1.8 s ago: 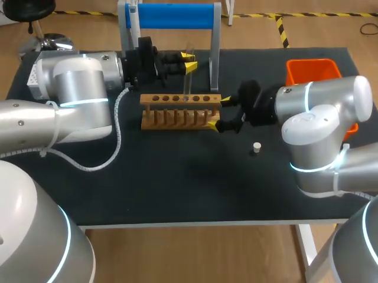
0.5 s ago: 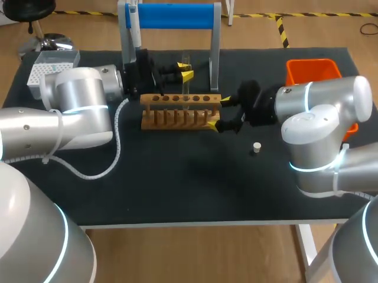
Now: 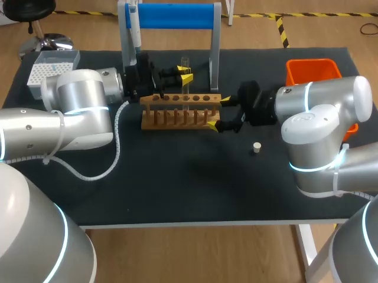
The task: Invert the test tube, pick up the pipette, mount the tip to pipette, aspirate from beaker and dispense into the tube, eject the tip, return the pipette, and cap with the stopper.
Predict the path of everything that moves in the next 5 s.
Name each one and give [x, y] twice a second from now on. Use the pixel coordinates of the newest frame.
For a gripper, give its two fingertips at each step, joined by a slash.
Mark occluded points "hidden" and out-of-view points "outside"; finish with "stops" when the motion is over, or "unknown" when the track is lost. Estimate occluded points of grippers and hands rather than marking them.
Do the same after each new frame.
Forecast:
robot's left gripper: [191, 71]/[192, 75] [191, 74]/[193, 78] [190, 75]/[192, 81] [182, 66]/[189, 84] [142, 59]/[149, 76] [120, 59]/[129, 77] [74, 57]/[90, 72] [23, 70]/[47, 81] [19, 71]/[43, 82] [20, 70]/[45, 80] [31, 66]/[57, 73]

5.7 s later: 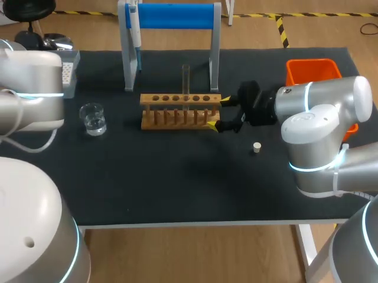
robot's left gripper: [40, 63]/[59, 66] [45, 65]/[57, 66] [46, 65]/[58, 66] [47, 65]/[58, 65] [48, 65]/[58, 65] [49, 65]/[58, 65] stops

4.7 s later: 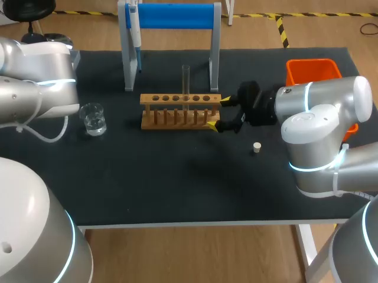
translucent blue pipette tip: hidden hidden hidden hidden hidden [78, 57] [103, 71] [145, 97] [174, 99] [179, 98] [179, 98]
robot's left gripper: [53, 65]/[55, 66] [51, 62]/[53, 62] [48, 54]/[50, 55] [50, 40]/[52, 41] [79, 42]/[81, 43] [70, 44]/[71, 45] [104, 61]/[104, 62] [148, 88]/[149, 90] [180, 89]/[180, 91] [184, 88]/[184, 89] [184, 88]/[184, 90]

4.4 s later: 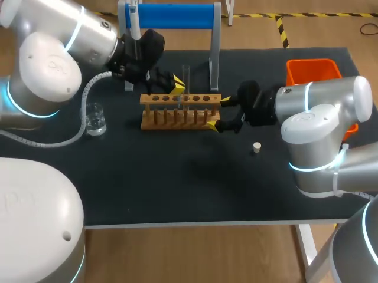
robot's right gripper: [207, 124]/[218, 105] [206, 123]/[216, 104] [212, 127]/[215, 103] [214, 124]/[213, 100] [201, 119]/[197, 96] [189, 111]/[186, 98] [180, 108]/[178, 97] [176, 105]/[174, 95] [172, 104]/[171, 94] [170, 101]/[169, 96] [170, 100]/[170, 98]

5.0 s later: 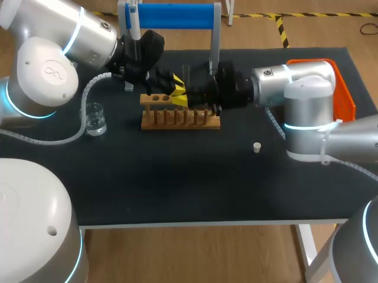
translucent blue pipette tip: [179, 97] [204, 105] [228, 113] [251, 121] [275, 129] [279, 130] stops
robot's left gripper: [183, 87]/[184, 91] [182, 79]/[186, 100] [181, 78]/[186, 101] [181, 78]/[186, 101] [181, 78]/[186, 101] [181, 78]/[186, 101] [140, 64]/[151, 84] [117, 55]/[139, 68] [120, 56]/[146, 66] [121, 49]/[150, 56] [121, 39]/[151, 43]
robot's right gripper: [170, 100]/[170, 98] [186, 107]/[186, 105] [229, 117]/[229, 115] [262, 129]/[262, 128] [269, 133]/[268, 132] stops

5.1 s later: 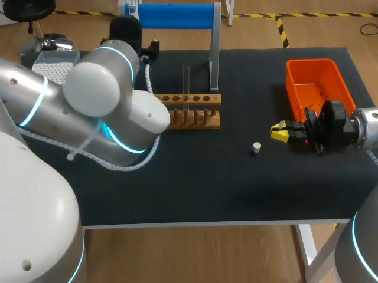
white and blue pipette: [136, 34] [136, 34] [136, 34] hidden hidden hidden hidden hidden hidden hidden [145, 34]
robot's left gripper: [122, 37]/[152, 41] [128, 28]/[153, 30] [130, 22]/[151, 24] [127, 17]/[147, 19] [124, 14]/[144, 16] [127, 14]/[140, 15] [127, 13]/[139, 14] [128, 14]/[139, 15] [129, 11]/[137, 12] [134, 2]/[142, 3] [145, 12]/[152, 14]

